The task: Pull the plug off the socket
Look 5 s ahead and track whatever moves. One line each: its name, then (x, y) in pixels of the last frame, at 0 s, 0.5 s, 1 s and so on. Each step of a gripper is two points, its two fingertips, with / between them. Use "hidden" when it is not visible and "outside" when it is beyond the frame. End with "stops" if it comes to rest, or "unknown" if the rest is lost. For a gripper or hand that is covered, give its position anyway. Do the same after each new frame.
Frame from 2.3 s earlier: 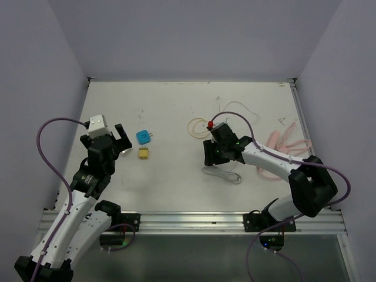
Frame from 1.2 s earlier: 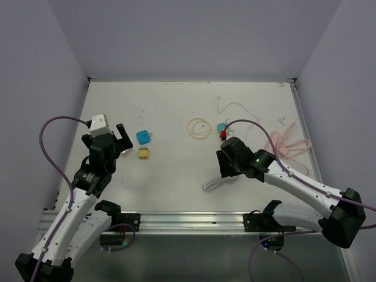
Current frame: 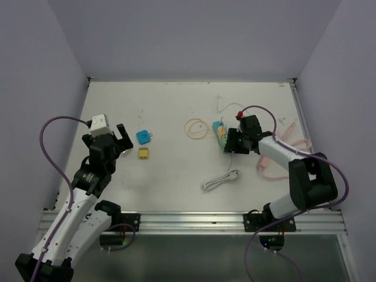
teal power strip: (223, 137) (223, 137) (223, 137) (223, 137) (217, 142) (208, 148) (209, 153) stops
yellow charger plug with cable: (222, 132) (222, 132) (222, 132) (222, 132) (215, 137) (206, 145) (207, 151) stops
green charger plug: (226, 142) (226, 142) (226, 142) (226, 142) (222, 145) (216, 151) (218, 157) stops
thin white USB cable: (237, 122) (237, 122) (237, 122) (237, 122) (233, 124) (226, 127) stops
robot's left gripper: (104, 140)/(126, 133) (104, 140)/(126, 133) (104, 140)/(127, 133) (105, 140)/(127, 134) (108, 140)/(130, 135) (115, 139)/(137, 136) (125, 139)/(146, 138) (166, 143)/(183, 142) (180, 145)/(196, 145) (185, 146)/(199, 145) (187, 145)/(199, 144)
robot's right gripper: (225, 150)/(234, 151) (224, 153)/(234, 153) (229, 149)/(239, 149) (235, 137)/(245, 138) (224, 133)/(231, 133) (207, 145)/(213, 144) (220, 138)/(228, 136) (227, 152)/(236, 151) (223, 155)/(232, 153) (218, 159)/(227, 157) (217, 159)/(226, 156)

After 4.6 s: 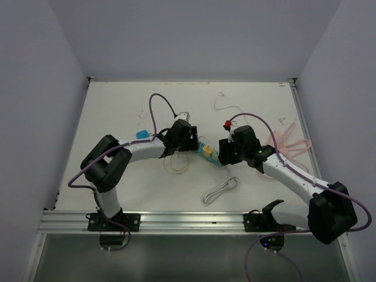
green charger plug: (217, 157) (217, 157) (217, 157) hidden hidden hidden hidden hidden hidden hidden (230, 149)
robot's left gripper: (185, 146)/(199, 145) (188, 145)/(199, 144) (188, 145)/(199, 144) (190, 142)/(200, 142) (189, 139)/(199, 139) (191, 139)/(199, 139) (190, 138)/(198, 138) (187, 138)/(195, 138) (185, 141)/(193, 141) stops
robot's right gripper: (218, 159)/(227, 157) (217, 159)/(226, 156) (215, 160)/(225, 156) (214, 158)/(219, 155) (210, 158)/(215, 155) (210, 157)/(215, 154) (209, 154)/(214, 151) (218, 153)/(224, 151) (225, 151)/(231, 150) (221, 143)/(237, 142) (213, 140)/(229, 135)

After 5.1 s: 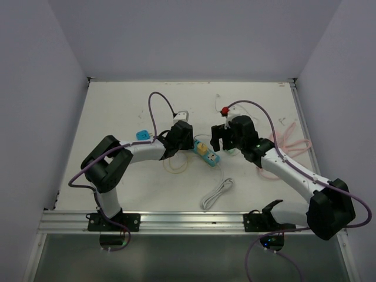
yellow charger plug with cable: (202, 149) hidden hidden hidden hidden hidden hidden hidden hidden (215, 164) (198, 177)
robot's right gripper: (211, 142)/(226, 137) (198, 152)/(211, 145) (199, 153)/(208, 147) (199, 151)/(203, 148) (200, 151)/(205, 148) (201, 149)/(206, 146) (201, 143)/(205, 140) (220, 158)/(225, 156) (236, 169)/(242, 169) (211, 167)/(215, 166) (194, 181)/(198, 180)

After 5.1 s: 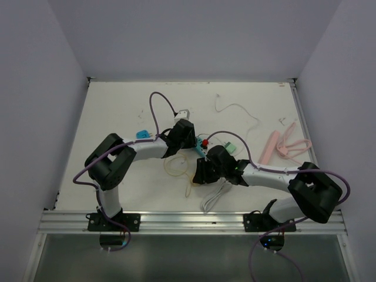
robot's left gripper: (188, 142)/(195, 141) (187, 142)/(195, 142) (177, 149)/(187, 149) (170, 148)/(184, 148) (159, 150)/(177, 149) (152, 155)/(170, 154) (153, 155)/(171, 154) (154, 156)/(172, 155) (157, 154)/(175, 153) (169, 149)/(185, 144) (181, 155)/(196, 148)
robot's right gripper: (193, 181)/(199, 179) (205, 174)/(217, 170) (211, 162)/(221, 157) (213, 156)/(224, 150) (205, 158)/(215, 151) (204, 159)/(213, 153) (201, 159)/(212, 153) (204, 166)/(215, 160) (205, 165)/(215, 161) (202, 164)/(212, 163) (198, 161)/(207, 163)

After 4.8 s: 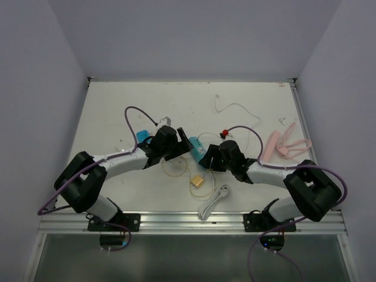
teal power strip: (199, 153) (197, 152) (195, 150) (193, 149) (192, 147) (192, 147) (192, 148) (192, 148) (192, 149) (193, 149) (190, 148)
yellow charger plug with cable: (197, 181) (194, 182) (193, 183) (192, 183) (190, 184) (187, 185) (187, 185) (187, 185) (185, 185) (183, 186) (180, 185)
robot's left gripper: (178, 153)/(193, 147) (187, 157)/(199, 151) (193, 154)/(198, 151) (190, 152)/(195, 150) (186, 150)/(192, 150) (189, 150)/(195, 150) (188, 150)/(194, 150) (187, 150)/(193, 150) stops
robot's right gripper: (200, 162)/(209, 164) (195, 160)/(203, 163) (195, 160)/(203, 163) (198, 156)/(211, 156) (210, 144)/(224, 139) (201, 142)/(211, 134) (203, 136)/(208, 132) (204, 136)/(204, 136) (204, 137)/(205, 137) (207, 139)/(207, 139) (207, 140)/(207, 140)

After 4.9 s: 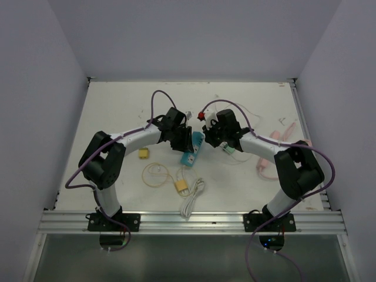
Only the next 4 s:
teal power strip: (192, 149) (178, 144) (176, 145) (182, 145) (191, 146) stops
yellow charger plug with cable: (181, 186) (175, 183) stops
robot's left gripper: (185, 151)/(191, 151) (173, 146)/(179, 145) (171, 146)/(177, 146) (176, 148)/(182, 148) (188, 147)/(193, 147) (183, 148)/(197, 146) (148, 122)/(169, 119) (72, 115)/(98, 107) (36, 139)/(60, 127)
robot's right gripper: (206, 140)/(207, 139) (210, 139)/(210, 139) (213, 139)/(214, 139) (215, 137)/(226, 135) (226, 125)/(244, 122) (249, 136)/(272, 135) (276, 133)/(302, 137) (304, 139)/(334, 144) (325, 151)/(356, 158)

